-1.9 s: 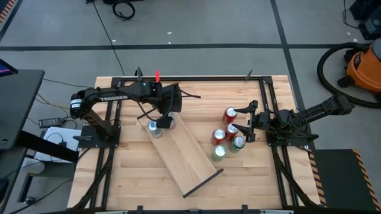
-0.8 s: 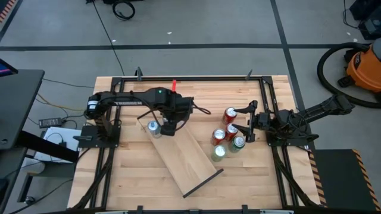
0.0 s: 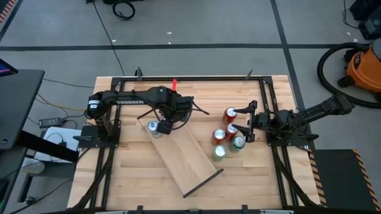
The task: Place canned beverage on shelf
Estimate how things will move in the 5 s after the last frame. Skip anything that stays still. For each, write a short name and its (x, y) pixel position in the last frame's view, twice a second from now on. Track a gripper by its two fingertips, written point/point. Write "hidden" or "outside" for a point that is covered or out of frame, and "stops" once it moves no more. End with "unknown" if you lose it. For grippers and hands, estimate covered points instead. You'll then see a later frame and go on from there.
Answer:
robot's left gripper: (174, 112)/(170, 123) (173, 113)/(169, 123) (169, 105)/(168, 116) (167, 105)/(164, 116) (169, 107)/(166, 118) (169, 108)/(167, 119) (170, 106)/(169, 117) (167, 100)/(166, 110) (168, 106)/(168, 117) (174, 108)/(172, 121) (170, 110)/(168, 124)

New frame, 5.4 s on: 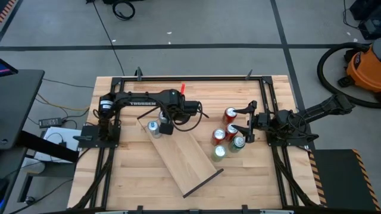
silver can: (165, 118) (165, 118) (165, 118) hidden hidden hidden hidden hidden hidden hidden (171, 123)
robot's left gripper: (170, 111)/(167, 125) (169, 111)/(165, 123) (170, 114)/(165, 124) (175, 117)/(166, 125) (178, 118)/(167, 123) (179, 119)/(169, 125) (180, 120)/(167, 128) (184, 123)/(171, 131) (185, 109)/(181, 125) (178, 110)/(184, 124) (170, 109)/(179, 122)

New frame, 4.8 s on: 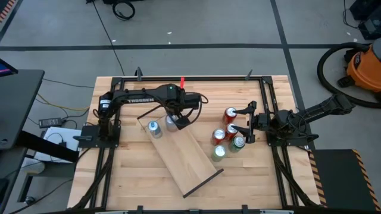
robot's left gripper: (170, 107)/(179, 120) (169, 111)/(177, 124) (169, 112)/(177, 125) (170, 110)/(178, 123) (169, 111)/(175, 125) (170, 112)/(174, 123) (171, 112)/(172, 123) (172, 112)/(172, 124) (179, 105)/(180, 119) (203, 101)/(206, 115) (214, 109)/(213, 123)
robot's right gripper: (231, 125)/(233, 111) (231, 125)/(233, 111) (231, 125)/(233, 111) (231, 126)/(233, 111) (231, 126)/(233, 111) (231, 126)/(233, 111) (231, 126)/(233, 111) (231, 126)/(233, 111) (231, 125)/(233, 111) (230, 113)/(237, 102) (228, 118)/(234, 107)

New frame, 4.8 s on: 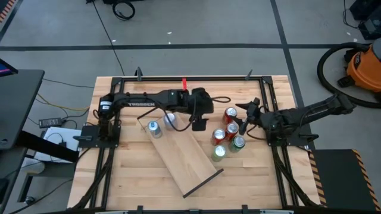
red soda can: (229, 116) (229, 116) (228, 116) (227, 115) (226, 115) (224, 114) (217, 117) (211, 120) (205, 124) (204, 126) (203, 127)
robot's left gripper: (208, 104)/(209, 118) (215, 119)/(213, 131) (203, 127)/(202, 137) (193, 132)/(193, 142) (186, 135)/(186, 144) (185, 136)/(185, 145) (181, 131)/(182, 140) (191, 123)/(193, 134) (195, 120)/(199, 133) (199, 119)/(203, 134) (199, 121)/(202, 133)
robot's right gripper: (229, 115)/(236, 105) (228, 114)/(234, 102) (238, 118)/(242, 107) (237, 119)/(239, 107) (231, 118)/(233, 105) (225, 119)/(227, 107) (219, 113)/(221, 102) (211, 121)/(210, 108) (207, 130)/(206, 117) (205, 133)/(204, 119) (204, 135)/(203, 121)

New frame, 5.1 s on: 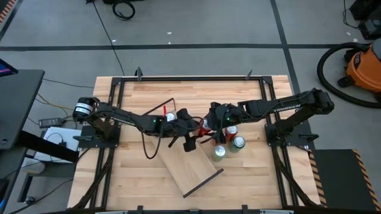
red soda can: (202, 128) (200, 130) (197, 133) (193, 140) (188, 143) (183, 140) (181, 138) stops
robot's left gripper: (199, 122)/(202, 133) (196, 125)/(199, 136) (191, 130)/(195, 141) (190, 133)/(196, 144) (180, 138)/(189, 147) (179, 138)/(187, 146) (175, 135)/(184, 142) (174, 134)/(184, 142) (174, 137)/(184, 146) (172, 139)/(182, 150) (182, 145)/(189, 158)
robot's right gripper: (204, 136)/(202, 121) (203, 136)/(201, 120) (210, 131)/(210, 115) (211, 133)/(210, 117) (210, 138)/(209, 122) stops

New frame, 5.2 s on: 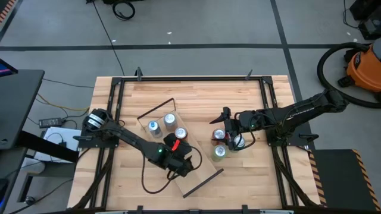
red soda can: (217, 137) (217, 137) (217, 137) (217, 137) (217, 137) (217, 137) (217, 137) (218, 137) (216, 136) (208, 131) (198, 130)
robot's left gripper: (185, 143)/(192, 155) (188, 143)/(195, 155) (195, 137)/(201, 150) (205, 128)/(205, 143) (215, 120)/(216, 134) (217, 125)/(220, 138) (222, 126)/(224, 139) (219, 127)/(221, 141) (218, 128)/(220, 139) (210, 120)/(212, 132) (195, 122)/(198, 135)
robot's right gripper: (212, 140)/(210, 124) (212, 140)/(210, 124) (215, 134)/(216, 118) (218, 124)/(220, 109) (224, 119)/(230, 106) (227, 114)/(234, 101) stops

